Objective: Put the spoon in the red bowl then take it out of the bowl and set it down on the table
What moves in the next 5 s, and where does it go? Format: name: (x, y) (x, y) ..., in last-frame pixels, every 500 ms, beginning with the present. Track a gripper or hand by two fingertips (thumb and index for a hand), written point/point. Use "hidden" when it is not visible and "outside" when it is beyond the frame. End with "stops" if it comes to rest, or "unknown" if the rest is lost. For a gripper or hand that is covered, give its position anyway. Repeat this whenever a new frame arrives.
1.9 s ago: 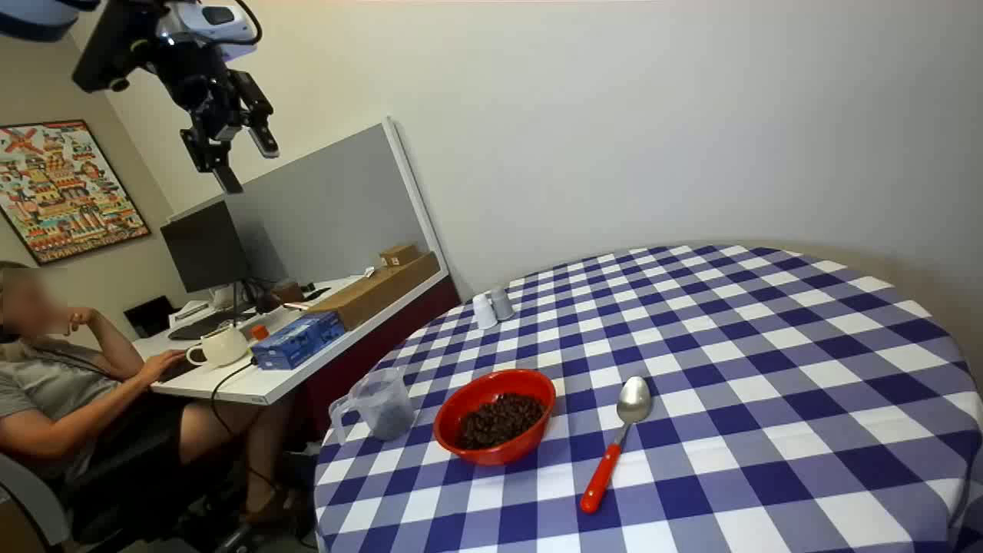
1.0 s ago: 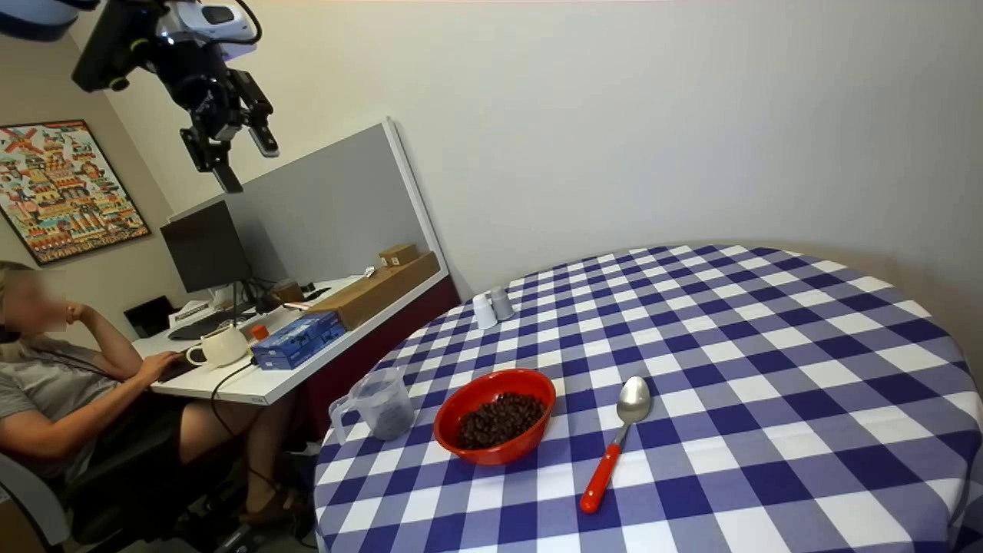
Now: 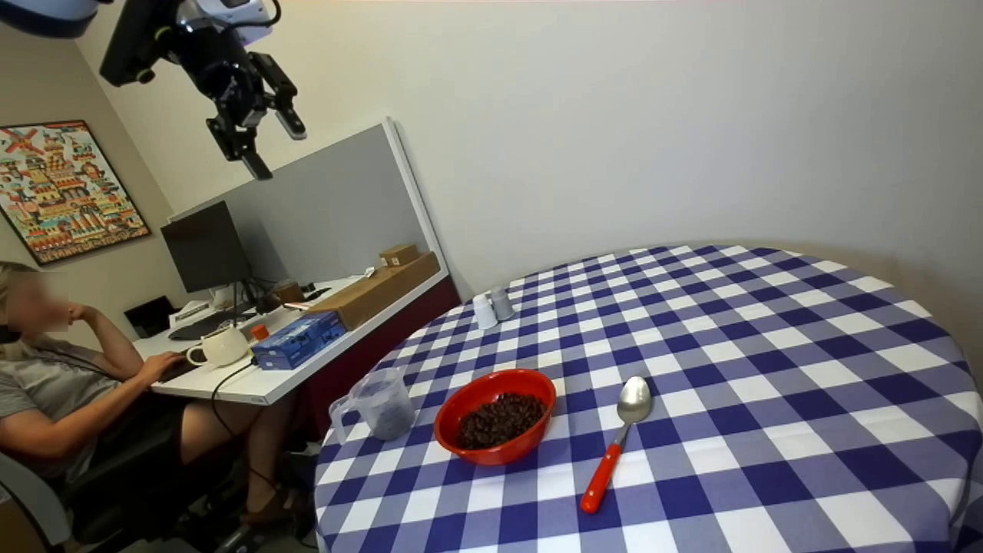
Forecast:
gripper: (306, 136)/(274, 175) (436, 82)/(407, 134) (578, 126)/(519, 176) (593, 186)/(529, 221) (616, 249)/(544, 276) (625, 372)/(545, 384) (631, 440)/(552, 444) (641, 466)/(576, 468) (629, 482)/(594, 482) (630, 487)/(586, 487) (611, 492)/(595, 492)

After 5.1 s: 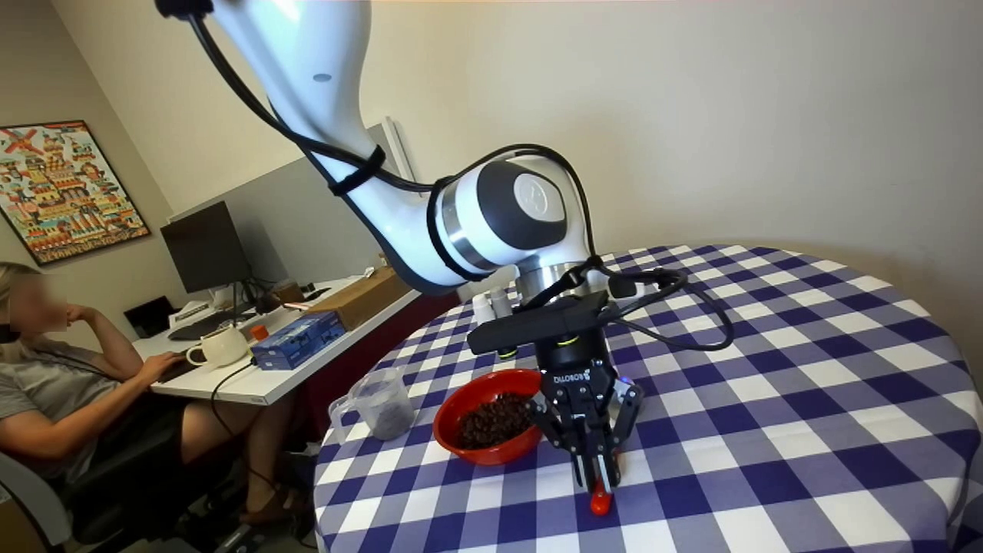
metal spoon with red handle: (616, 439) (610, 409) (620, 326) (593, 266) (563, 236) (533, 224) (539, 236) (539, 246) (538, 255) (528, 256) (525, 263)
gripper: (611, 492)/(595, 492) (606, 457)/(592, 457) (624, 367)/(610, 369) (621, 286)/(607, 291) (575, 243)/(563, 249) (565, 223)/(554, 229) (572, 217)/(561, 223) (579, 221)/(573, 228) (570, 221)/(567, 230) (556, 220)/(552, 230) (554, 218)/(552, 227)

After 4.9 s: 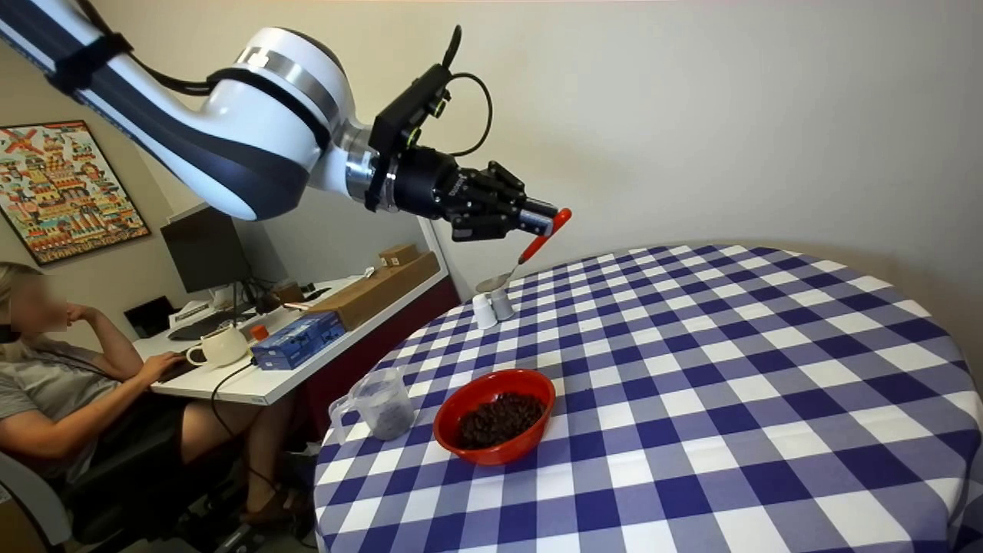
metal spoon with red handle: (525, 255) (525, 284) (526, 305) (527, 326) (528, 335) (529, 342) (530, 346) (529, 343) (533, 352) (533, 364) (530, 373)
human hand on the right: (64, 320)/(69, 323) (64, 320)/(69, 323) (62, 320)/(66, 322) (60, 320)/(64, 321) (56, 319)/(57, 316) (52, 318)/(51, 311) stops
gripper: (554, 217)/(551, 226) (554, 242)/(552, 251) (554, 265)/(553, 275) (552, 285)/(552, 295) (556, 290)/(558, 300) (558, 300)/(560, 310) (552, 300)/(556, 310) (550, 296)/(554, 306) (553, 305)/(557, 315) (555, 320)/(559, 331) (551, 328)/(555, 338)

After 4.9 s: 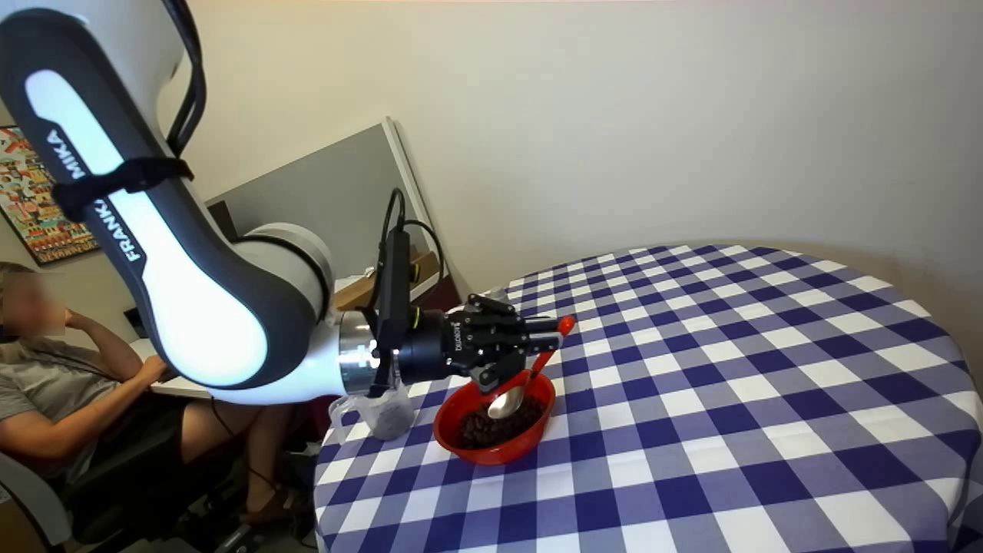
metal spoon with red handle: (531, 372) (524, 380) (520, 393) (517, 403) (517, 408) (516, 414) (510, 416) (500, 417) stops
human hand on the right: (48, 318)/(45, 306) (48, 318)/(45, 306) (50, 321)/(51, 316) (53, 323)/(56, 325) (54, 325)/(57, 329) stops
gripper: (552, 327)/(556, 338) (546, 333)/(551, 344) (544, 342)/(549, 353) (543, 361)/(547, 373) (539, 372)/(540, 385) (545, 379)/(545, 393) (530, 383)/(527, 397) (521, 387)/(516, 400) (519, 406)/(511, 419) (508, 430)/(496, 441) (523, 428)/(511, 440)

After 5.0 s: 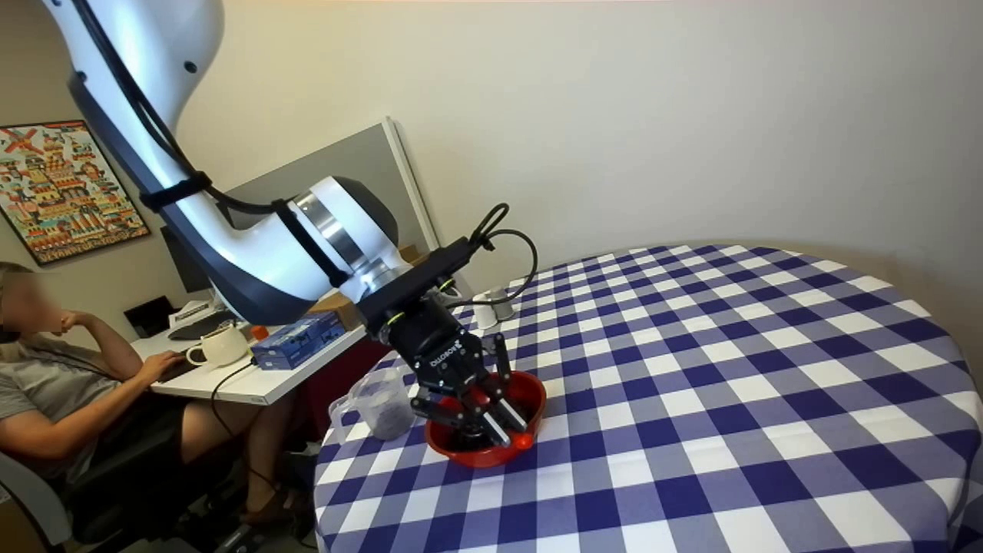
metal spoon with red handle: (496, 424) (508, 420) (508, 419) (508, 419) (508, 419) (508, 419) (508, 419) (508, 419) (508, 419) (513, 418) (525, 413)
red bowl of dark beans: (487, 419) (487, 419) (487, 419) (487, 419) (487, 419) (487, 419) (487, 419) (487, 419) (487, 419) (493, 416) (512, 407)
gripper: (523, 428)/(511, 440) (533, 404)/(522, 415) (532, 364)/(522, 375) (546, 328)/(519, 360) (569, 298)/(521, 350) (572, 325)/(514, 377) (554, 362)/(484, 409) (550, 397)/(478, 440) (555, 405)/(485, 441) (557, 417)/(519, 436) (549, 419)/(539, 424)

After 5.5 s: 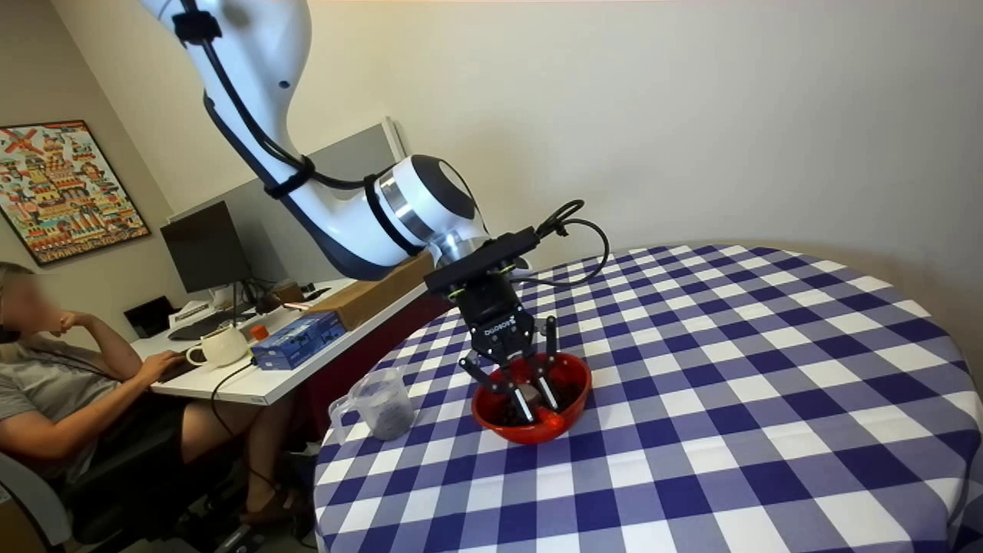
metal spoon with red handle: (539, 407) (538, 408) (537, 408) (536, 409) (536, 409) (536, 409) (536, 409) (537, 404) (543, 384) (566, 337) (582, 303)
gripper: (555, 409)/(536, 419) (591, 347)/(539, 377) (645, 254)/(582, 294) (607, 264)/(542, 301) (592, 331)/(517, 369) (584, 387)/(513, 428) (578, 409)/(521, 444) (568, 421)/(548, 433) (572, 402)/(559, 411) (580, 366)/(568, 374) (645, 297)/(632, 305)

